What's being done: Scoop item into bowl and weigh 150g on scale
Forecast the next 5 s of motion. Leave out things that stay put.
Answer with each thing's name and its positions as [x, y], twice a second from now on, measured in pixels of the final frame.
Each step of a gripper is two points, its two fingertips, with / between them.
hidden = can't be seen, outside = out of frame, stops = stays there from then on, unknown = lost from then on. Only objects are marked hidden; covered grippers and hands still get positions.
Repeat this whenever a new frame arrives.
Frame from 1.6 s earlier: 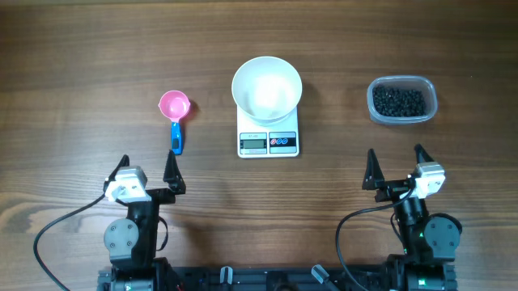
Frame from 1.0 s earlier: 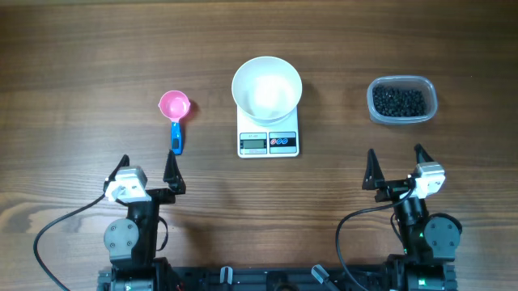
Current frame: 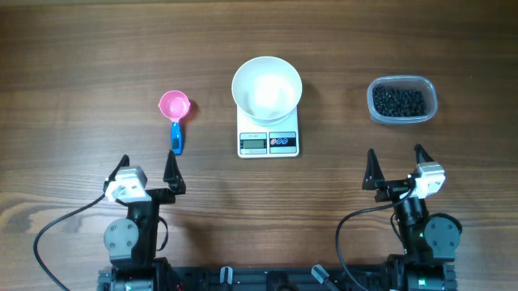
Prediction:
robot's left gripper: [128, 156]/[171, 152] [128, 156]/[170, 152] [123, 151]/[167, 148] [94, 139]/[147, 137] [110, 110]/[157, 99] [138, 136]/[176, 122] [144, 137]/[182, 124] [144, 137]/[182, 124] [146, 146]/[184, 134] stops

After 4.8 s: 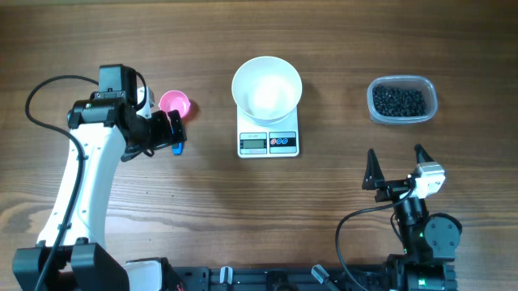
robot's left gripper: [146, 146]/[184, 134] [146, 146]/[184, 134] [146, 146]/[184, 134] [146, 133]/[183, 121] [149, 133]/[183, 122] [153, 135]/[187, 124] [157, 135]/[188, 125] [168, 134]/[192, 126] [172, 129]/[196, 126] [170, 127]/[193, 123] [168, 127]/[192, 123]

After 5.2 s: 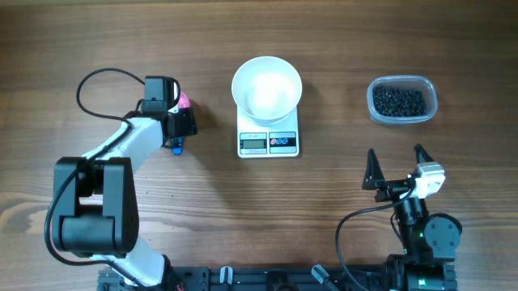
pink scoop with blue handle: [175, 118] [175, 118] [174, 124] [174, 127] [174, 130] [174, 120] [173, 108] [173, 103] [174, 102] [176, 90] [179, 81]
robot's left gripper: [168, 125]/[191, 122] [172, 131]/[184, 129] [173, 145]/[182, 143] [170, 141]/[183, 138] [171, 139]/[181, 137] [174, 138]/[180, 137] [176, 113]/[181, 111] [176, 113]/[181, 111] [178, 117]/[183, 115] [179, 92]/[182, 89] [192, 88]/[192, 82]
robot's right gripper: [371, 150]/[415, 146] [371, 150]/[415, 146] [371, 150]/[415, 146] [371, 150]/[415, 146] [371, 150]/[415, 146] [371, 150]/[415, 146] [371, 150]/[415, 146] [371, 150]/[415, 146] [371, 150]/[415, 146] [368, 149]/[405, 142] [337, 95]/[354, 88]

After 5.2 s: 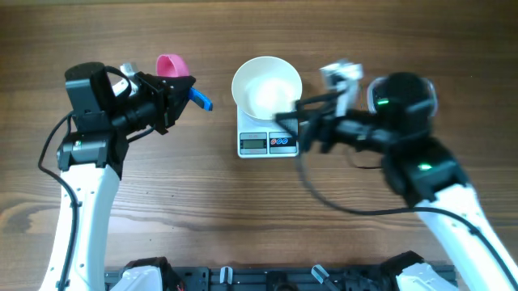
pink scoop with blue handle: [180, 79] [209, 84] [197, 85] [289, 76] [398, 88] [422, 103] [416, 103] [411, 98] [409, 97] stops
robot's left gripper: [194, 87]/[194, 82] [220, 95]/[221, 89] [219, 97]/[220, 84] [210, 94]/[230, 78] [188, 108]/[225, 93] [201, 115]/[240, 105] stops
robot's right gripper: [270, 119]/[288, 105] [206, 107]/[221, 100] [216, 100]/[217, 100] [303, 76]/[304, 76] [405, 94]/[406, 94] [421, 101]/[422, 101] [412, 101]/[413, 101] [410, 100]/[410, 100] [409, 102]/[409, 103] [405, 94]/[408, 96] [398, 76]/[426, 87]

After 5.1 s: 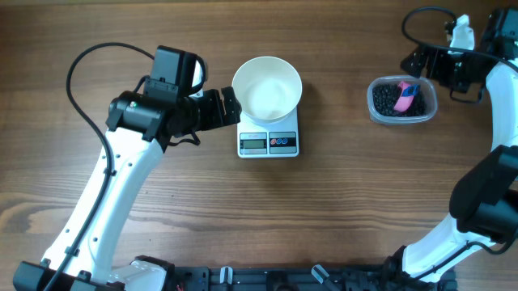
robot's left gripper: [201, 117]/[240, 108] [254, 143]/[293, 152] [279, 152]/[309, 179] [280, 150]/[302, 181] [275, 145]/[298, 175] [276, 145]/[299, 174] [276, 145]/[298, 174] [274, 140]/[297, 168] [276, 146]/[304, 173] [242, 145]/[274, 169] [229, 127]/[259, 152]
robot's right gripper: [402, 65]/[433, 76] [405, 56]/[437, 65] stops

